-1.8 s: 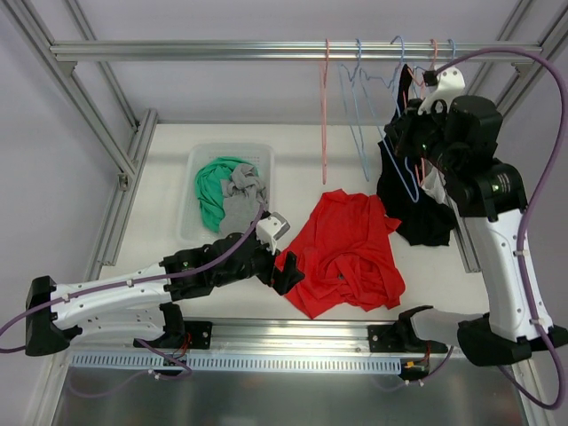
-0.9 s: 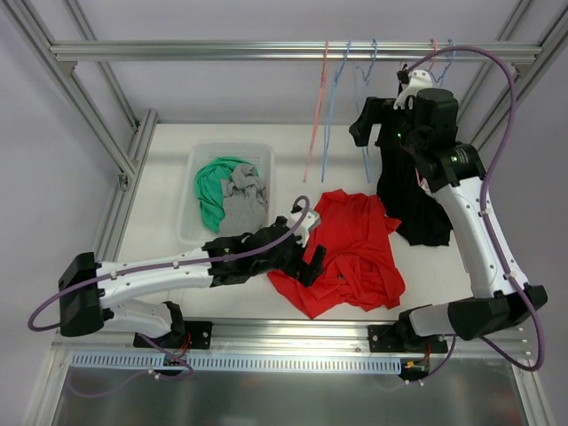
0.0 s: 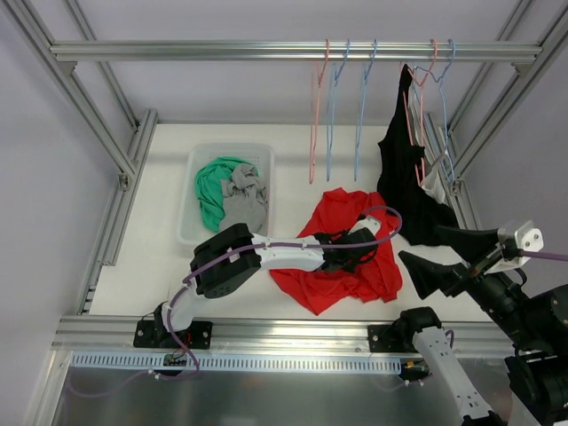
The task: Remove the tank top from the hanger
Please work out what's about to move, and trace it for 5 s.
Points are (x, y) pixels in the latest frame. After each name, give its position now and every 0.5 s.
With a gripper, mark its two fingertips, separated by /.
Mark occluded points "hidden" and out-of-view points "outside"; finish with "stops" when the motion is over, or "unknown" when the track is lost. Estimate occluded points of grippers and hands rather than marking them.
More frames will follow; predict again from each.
red tank top: (342, 253) (313, 255) (286, 223) (232, 179) (223, 177) (221, 199) (222, 204) (221, 199) stops
robot's left gripper: (345, 258)/(350, 262) (317, 240)/(318, 241) (280, 182)/(282, 182) (220, 129)/(222, 129) (214, 125)/(215, 125) (227, 178)/(228, 178) (219, 185)/(226, 184) (189, 153)/(224, 149) (185, 204)/(218, 208) (188, 220)/(220, 226) (189, 222)/(220, 228)
robot's right gripper: (402, 250)/(436, 226) (407, 254)/(443, 233) (413, 254)/(450, 235) (414, 255)/(452, 235) (413, 255)/(450, 235) (398, 246)/(432, 228) (391, 221)/(425, 210) (407, 141)/(445, 136) (414, 121)/(433, 119) (415, 113)/(415, 113) (415, 96)/(415, 96)

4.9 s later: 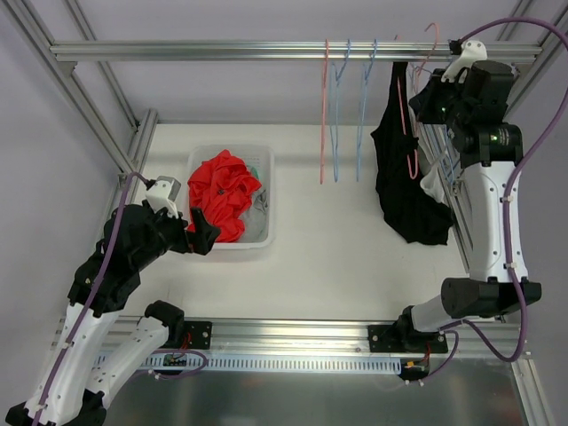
black tank top: (406, 176) (400, 174) (399, 200) (400, 228) (396, 236) (375, 236) (357, 270) (352, 294) stops
white tank top: (424, 170) (418, 163) (416, 173) (413, 176) (408, 180) (403, 184) stops
pink wire hanger: (412, 99) (416, 129) (428, 192) (432, 225) (426, 239) (430, 260) (427, 192) (424, 151) (410, 157) (390, 102) (387, 108)
robot's left gripper: (188, 221)/(220, 228) (209, 209)/(235, 220) (311, 156)/(334, 184) (388, 161)/(403, 182) (393, 162)/(393, 163) (306, 118)/(307, 118) (332, 213)/(332, 213) (316, 249)/(317, 250) (298, 238)/(321, 257) (284, 258)/(306, 279) (299, 256)/(322, 278)
robot's right gripper: (413, 100)/(413, 100) (417, 124)/(417, 124) (434, 211)/(434, 211) (440, 250)/(440, 250) (436, 252)/(436, 252) (441, 301)/(441, 301) (410, 212)/(410, 212) (459, 181)/(459, 181) (407, 160)/(407, 160) (391, 99)/(391, 99) (380, 112)/(387, 114)

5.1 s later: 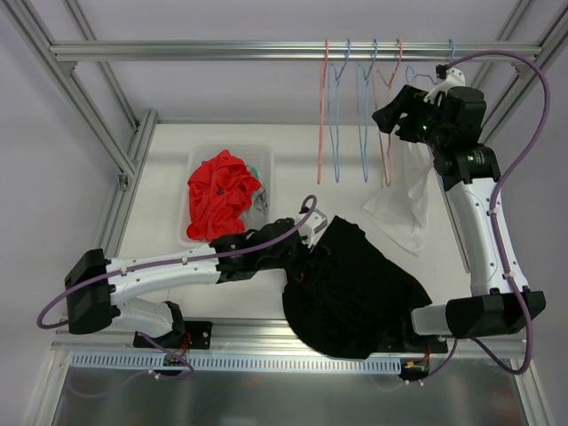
black tank top: (351, 294) (352, 293) (349, 291) (320, 284) (250, 194) (230, 184) (229, 190) stops
robot's left gripper: (306, 253)/(329, 275) (323, 265)/(344, 287) (330, 276)/(347, 293) (304, 264)/(305, 264) (239, 157)/(240, 157) (215, 141)/(216, 141) (232, 190)/(233, 190) (228, 188)/(234, 187) (202, 163)/(235, 158) (215, 210)/(244, 218) (215, 223)/(243, 234)
robot's right gripper: (375, 115)/(398, 120) (432, 189)/(474, 186) (410, 229)/(448, 219) (412, 239)/(451, 226) (415, 239)/(454, 226) (414, 238)/(452, 224) (397, 231)/(431, 220) (393, 220)/(426, 212) (409, 165)/(448, 165) (434, 117)/(461, 118) (435, 116)/(435, 116)

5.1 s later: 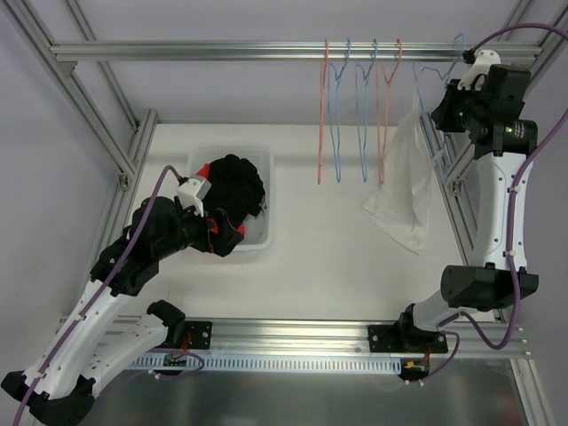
white tank top: (404, 185) (403, 178) (406, 221) (401, 265) (400, 265) (381, 259) (342, 255) (337, 293) (331, 299) stops
blue wire hanger: (438, 107) (442, 112) (446, 204) (446, 250) (447, 255) (434, 258) (414, 244) (455, 163) (477, 155) (434, 137) (414, 113)
robot's left gripper: (215, 223)/(243, 234) (219, 224)/(246, 236) (292, 188)/(316, 215) (384, 162)/(403, 193) (396, 179)/(402, 188) (373, 178)/(373, 179) (293, 162)/(293, 162) (311, 236)/(311, 236) (304, 238)/(304, 238) (297, 240)/(322, 259) (288, 249)/(312, 269)
robot's right gripper: (434, 114)/(434, 114) (441, 109)/(441, 109) (440, 205)/(440, 205) (443, 262)/(443, 262) (442, 266)/(442, 266) (429, 266)/(429, 266) (416, 275)/(416, 275) (435, 160)/(435, 160) (470, 196)/(470, 196) (432, 131)/(432, 131) (405, 103)/(405, 103)

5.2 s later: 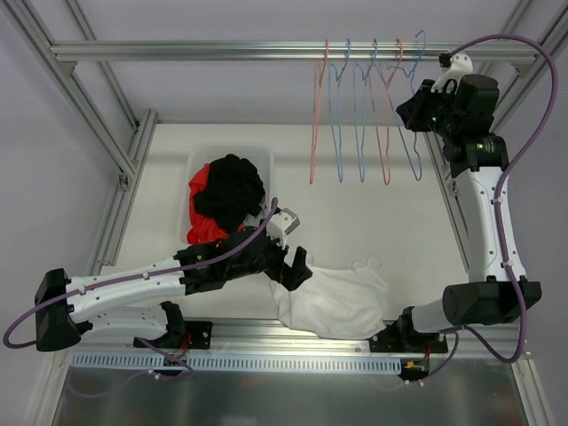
white tank top: (331, 300) (331, 300) (322, 299) (308, 298) (272, 216) (239, 201) (224, 216) (221, 211) stops
robot's left gripper: (288, 252)/(312, 272) (307, 266)/(330, 289) (328, 290)/(349, 316) (331, 295)/(332, 296) (267, 195)/(268, 195) (216, 165)/(217, 165) (226, 218)/(227, 218) (211, 209)/(234, 205) (163, 200)/(200, 192) (135, 236)/(173, 231) (137, 240)/(175, 234)
robot's right gripper: (399, 108)/(399, 108) (392, 121)/(424, 124) (432, 194)/(474, 197) (427, 221)/(470, 217) (428, 224)/(471, 219) (427, 224)/(470, 218) (410, 225)/(448, 217) (403, 226)/(439, 217) (404, 238)/(441, 237) (418, 259)/(458, 259) (421, 258)/(462, 258)

